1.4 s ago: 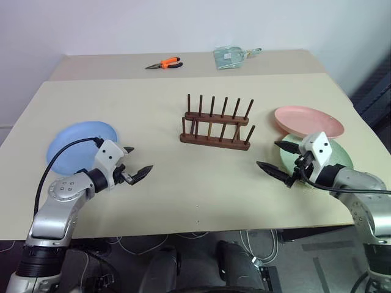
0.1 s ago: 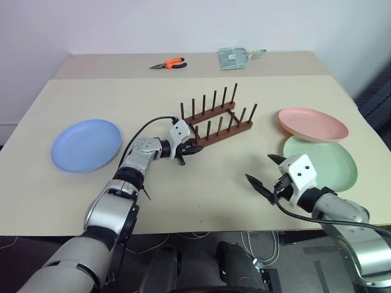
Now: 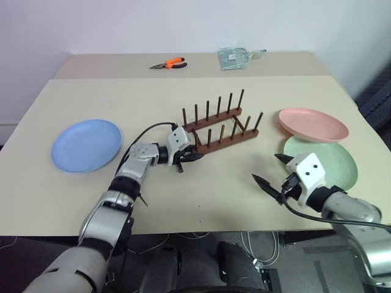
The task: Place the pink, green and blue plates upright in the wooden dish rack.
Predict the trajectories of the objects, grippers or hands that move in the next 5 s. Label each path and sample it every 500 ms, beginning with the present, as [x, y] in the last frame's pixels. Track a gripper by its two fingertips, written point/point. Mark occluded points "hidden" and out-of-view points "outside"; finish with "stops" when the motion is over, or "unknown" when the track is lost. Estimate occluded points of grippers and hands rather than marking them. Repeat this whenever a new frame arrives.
pink plate: [312, 125] [312, 125] [312, 125] [312, 125] [310, 123] [312, 109] [283, 97] [257, 97] [257, 102] [256, 106] [256, 106]
green plate: [318, 162] [318, 162] [318, 162] [318, 162] [318, 162] [318, 162] [318, 162] [318, 162] [318, 162] [321, 159] [348, 66]
left gripper: [204, 155]/[197, 146] [201, 153]/[196, 146] [198, 150]/[195, 146] [195, 148]/[193, 146] [205, 152]/[203, 150] [208, 156]/[206, 154] [208, 157]/[207, 156] [210, 159]/[208, 157] [213, 160]/[211, 158] [215, 161]/[214, 159] [212, 160]/[210, 158]
right gripper: [252, 174]/[274, 154] [251, 165]/[268, 151] [251, 156]/[261, 148] [250, 149]/[255, 145] [284, 142]/[288, 138] [298, 131]/[300, 128] [274, 112]/[276, 109] [253, 93]/[259, 90] [265, 140]/[277, 132] [283, 173]/[294, 165] [324, 78]/[337, 78]

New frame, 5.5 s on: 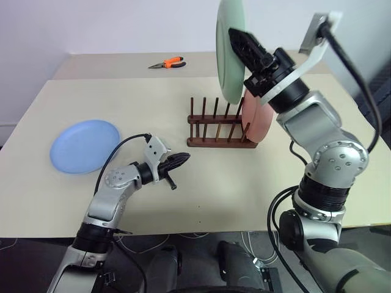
green plate: [231, 48] [230, 58] [228, 68] [226, 86] [227, 98] [228, 104] stops
blue plate: [84, 147] [84, 147] [84, 147] [84, 147] [84, 147] [92, 138] [128, 94] [157, 62] [164, 42] [188, 67] [195, 86]
left gripper: [191, 156]/[189, 154] [191, 157]/[190, 155] [192, 158]/[190, 156] [156, 157]/[152, 157] [94, 154]/[88, 158] [68, 144]/[63, 152] [96, 96]/[93, 102] [120, 60]/[118, 63] [57, 52]/[35, 61] [142, 137]/[124, 131] [173, 160]/[158, 149]
right gripper: [229, 29]/[232, 29] [229, 36]/[232, 36] [230, 43]/[232, 43] [209, 74]/[215, 63] [181, 106]/[192, 78] [163, 126]/[175, 88] [162, 122]/[167, 88] [162, 113]/[161, 94] [160, 80]/[169, 77] [180, 77]/[187, 77] [186, 78]/[199, 70]

